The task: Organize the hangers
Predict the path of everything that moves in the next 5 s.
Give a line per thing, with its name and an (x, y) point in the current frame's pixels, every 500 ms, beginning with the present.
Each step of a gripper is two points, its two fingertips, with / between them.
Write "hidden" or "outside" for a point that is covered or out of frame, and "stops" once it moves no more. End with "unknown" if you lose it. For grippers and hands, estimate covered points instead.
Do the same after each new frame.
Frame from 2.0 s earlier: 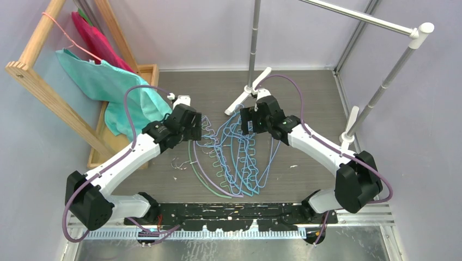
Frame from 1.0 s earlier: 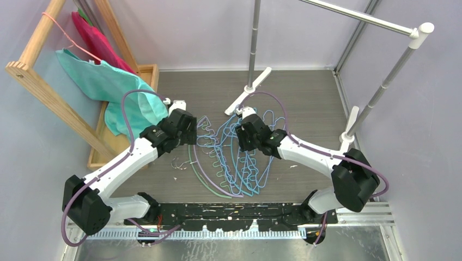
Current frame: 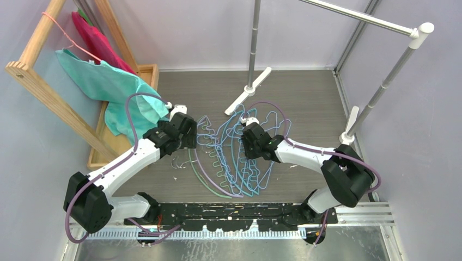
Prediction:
light blue wire hanger: (265, 146) (259, 146) (250, 144) (255, 146) (257, 147) (257, 144) (252, 129) (254, 108) (280, 93) (290, 82) (308, 49)
light blue wire hanger: (242, 143) (242, 143) (240, 142) (241, 143) (242, 143) (243, 142) (248, 136) (246, 128) (253, 129) (263, 136) (263, 136)
robot's right gripper: (246, 154)/(250, 153) (251, 153)/(252, 153) (244, 149)/(245, 148) (239, 157)/(243, 155) (240, 158)/(245, 157) (244, 159)/(245, 159) (244, 134)/(245, 133) (247, 118)/(248, 118) (269, 108)/(270, 108) (274, 95)/(275, 95) (290, 59)/(291, 59)

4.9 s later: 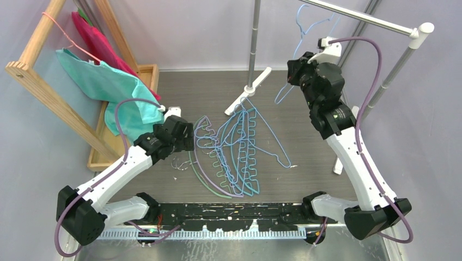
light blue wire hanger: (304, 50) (335, 41) (341, 49) (334, 57) (333, 56) (331, 58) (335, 52) (327, 55) (334, 52) stops
light blue wire hanger: (263, 136) (263, 136) (263, 136) (263, 136) (263, 136) (263, 136) (263, 136) (263, 136) (271, 138) (255, 126) (240, 88)
robot's left gripper: (167, 143)/(190, 142) (168, 144)/(190, 143) (169, 143)/(191, 143) (171, 143)/(193, 142) (173, 147)/(194, 147) (173, 148)/(195, 148) (174, 149)/(195, 149) (173, 152)/(194, 152) stops
robot's right gripper: (289, 62)/(290, 62) (315, 45)/(315, 45) (322, 53)/(324, 54) (328, 58)/(341, 67) (318, 49)/(328, 52) (245, 130)/(253, 128) (257, 150)/(270, 146) (259, 157)/(272, 153) (262, 156)/(263, 156) (252, 143)/(252, 143) (230, 107)/(230, 107)

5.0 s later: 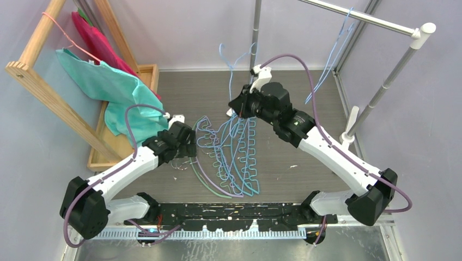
light blue wire hanger: (239, 85) (270, 48) (280, 34) (297, 35) (297, 41) stops
light blue wire hanger: (231, 146) (231, 146) (231, 146) (231, 146) (231, 146) (231, 146) (231, 146) (232, 143) (237, 132) (242, 121) (244, 104)
robot's left gripper: (170, 151)/(192, 150) (169, 150)/(191, 149) (167, 151)/(189, 150) (168, 151)/(189, 151) (168, 151)/(190, 151) (169, 152)/(190, 151) (167, 153)/(189, 151) (161, 154)/(182, 149) stops
robot's right gripper: (231, 103)/(231, 103) (254, 67)/(254, 67) (264, 47)/(264, 47) (278, 49)/(278, 49) (279, 56)/(288, 61) (240, 103)/(250, 102) (226, 162)/(232, 160) (215, 161)/(221, 159) (217, 163)/(217, 162) (220, 148)/(221, 148) (223, 137)/(223, 137)

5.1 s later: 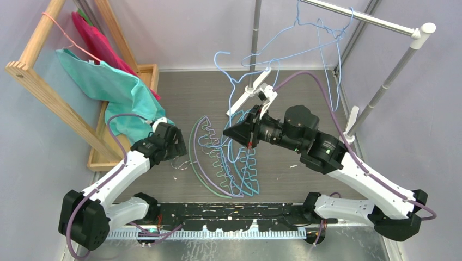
light blue wire hanger: (245, 98) (263, 69) (274, 52) (288, 41) (299, 42) (302, 44) (297, 46) (291, 45) (293, 39) (296, 42) (294, 44)
robot's right gripper: (224, 131)/(225, 131) (238, 98)/(239, 98) (245, 84)/(246, 83) (262, 65)/(263, 64) (275, 63)/(276, 63) (278, 62)/(279, 62) (274, 61)/(275, 61) (256, 65)/(260, 64) (262, 70)/(274, 68) (234, 110)/(247, 102) (218, 173)/(225, 166)

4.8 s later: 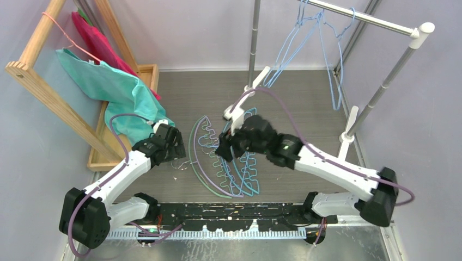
light blue wire hanger: (230, 151) (230, 151) (230, 151) (230, 151) (225, 139) (201, 116) (201, 82) (227, 54) (252, 37) (256, 27) (260, 27)
robot's right gripper: (216, 152)/(225, 143) (222, 177)/(229, 172) (225, 176)/(231, 172) (228, 174)/(229, 174) (228, 160)/(228, 159) (202, 145)/(202, 145) (187, 112)/(187, 112) (204, 86)/(204, 86) (227, 71)/(227, 71) (229, 46)/(230, 46) (242, 33)/(243, 33)

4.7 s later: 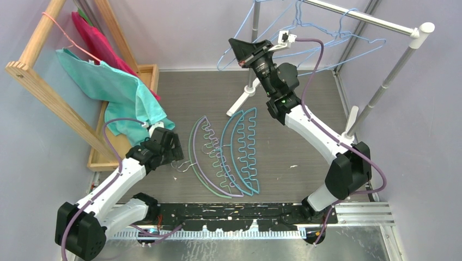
light blue wire hanger: (296, 39) (295, 39) (294, 39) (295, 41) (295, 42) (299, 43) (300, 43) (298, 43) (307, 45) (323, 50) (330, 53)
light blue wire hanger: (297, 40) (296, 40) (296, 40) (297, 42) (296, 44) (301, 45) (301, 45) (300, 45) (308, 47) (324, 51) (331, 55)
light blue wire hanger: (255, 24) (265, 31) (276, 37) (267, 37) (273, 36) (270, 36) (269, 36) (269, 36) (276, 37) (286, 38) (277, 39)
robot's right gripper: (231, 39)/(232, 39) (248, 33)/(248, 34) (248, 46)/(249, 47) (257, 47)/(262, 54) (269, 47)/(283, 54) (244, 22)/(266, 23) (228, 24)/(251, 22) (232, 16)/(257, 16) (252, 12)/(278, 14) (284, 17)/(310, 24) (297, 26)/(321, 36)

